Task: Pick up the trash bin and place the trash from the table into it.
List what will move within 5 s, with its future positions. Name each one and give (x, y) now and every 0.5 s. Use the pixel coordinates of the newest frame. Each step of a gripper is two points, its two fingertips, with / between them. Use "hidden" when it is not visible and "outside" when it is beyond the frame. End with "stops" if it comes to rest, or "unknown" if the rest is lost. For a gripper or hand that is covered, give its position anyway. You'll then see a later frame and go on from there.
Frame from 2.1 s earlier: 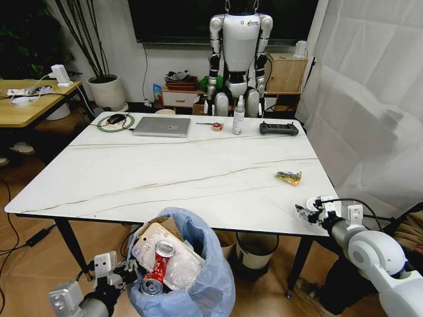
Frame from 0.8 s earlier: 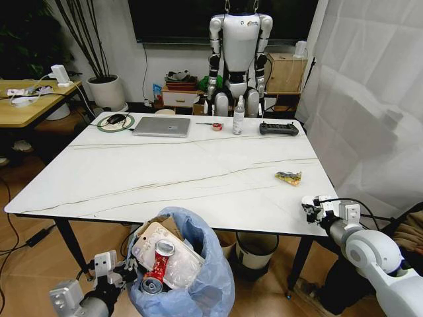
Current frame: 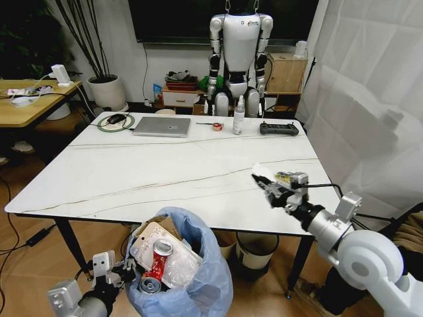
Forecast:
white plastic cup lid: (263, 173) (213, 205) (186, 229) (185, 234) (188, 239) (195, 241) stops
robot's right gripper: (252, 177)/(252, 177) (201, 205)/(201, 206) (178, 234)/(178, 234) (178, 239)/(178, 239) (185, 238)/(176, 243) (197, 235)/(176, 246) (226, 193)/(204, 201) (282, 160)/(262, 163) (306, 168)/(286, 170) (308, 174)/(288, 177) (306, 176)/(287, 179)

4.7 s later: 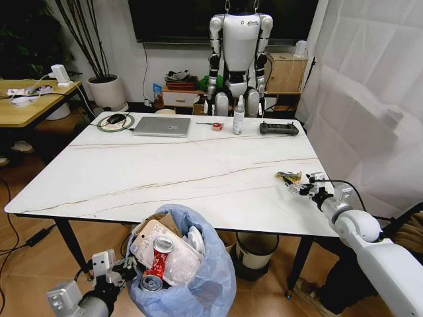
yellow snack wrapper: (289, 178) (287, 177) (286, 176) (284, 176) (271, 165) (217, 177) (169, 216) (173, 229) (178, 242) (183, 252) (187, 257)
robot's right gripper: (305, 176)/(286, 179) (306, 176)/(286, 179) (300, 173)/(284, 175) (293, 175)/(287, 176) (286, 173)/(285, 173) (218, 172)/(218, 172) (168, 227)/(168, 227) (177, 224)/(172, 227) (190, 215)/(175, 228) (220, 183)/(198, 195) (299, 184)/(272, 188)

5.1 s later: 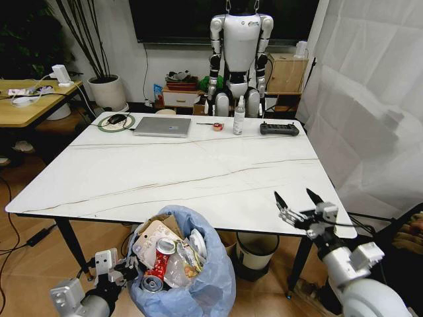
trash bin with blue liner: (182, 264) (182, 267) (183, 269) (182, 271) (182, 272) (185, 274) (184, 276) (179, 280) (169, 285) (161, 285) (158, 283)
white plastic cup lid: (198, 243) (199, 248) (200, 252) (200, 253) (199, 255) (202, 258) (200, 260) (194, 264) (183, 270) (175, 272) (170, 270)
yellow snack wrapper: (188, 258) (189, 263) (190, 266) (190, 268) (190, 270) (193, 272) (191, 274) (185, 278) (175, 283) (167, 284) (163, 281)
robot's left gripper: (139, 248)/(139, 248) (141, 250)/(141, 250) (143, 252)/(144, 252) (142, 253)/(142, 253) (142, 256)/(142, 256) (145, 259)/(145, 259) (143, 261)/(144, 261) (141, 264)/(141, 264) (130, 280)/(130, 280) (125, 278)/(125, 278) (124, 276)/(124, 276)
robot's right gripper: (307, 193)/(280, 196) (328, 233)/(298, 233) (334, 242)/(304, 241) stops

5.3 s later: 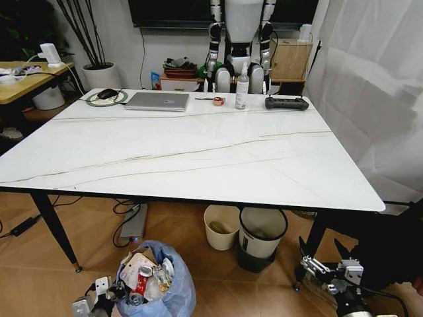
trash bin with blue liner: (157, 282) (157, 281) (162, 281) (164, 282) stops
white plastic cup lid: (168, 268) (168, 265) (172, 266) (174, 267) (175, 267) (176, 267) (175, 268) (174, 269) (174, 268) (177, 266) (177, 266)
yellow snack wrapper: (161, 279) (163, 276) (167, 277) (168, 278) (170, 278) (170, 277) (170, 279) (169, 280) (169, 279) (174, 275) (174, 274)
robot's left gripper: (123, 276)/(124, 276) (124, 274)/(125, 274) (130, 275)/(130, 275) (132, 276)/(132, 276) (133, 276)/(133, 276) (133, 276)/(133, 276) (133, 276)/(133, 276) (132, 279)/(133, 279) (132, 279)/(132, 279) (126, 278)/(138, 274) (116, 286)/(134, 280)

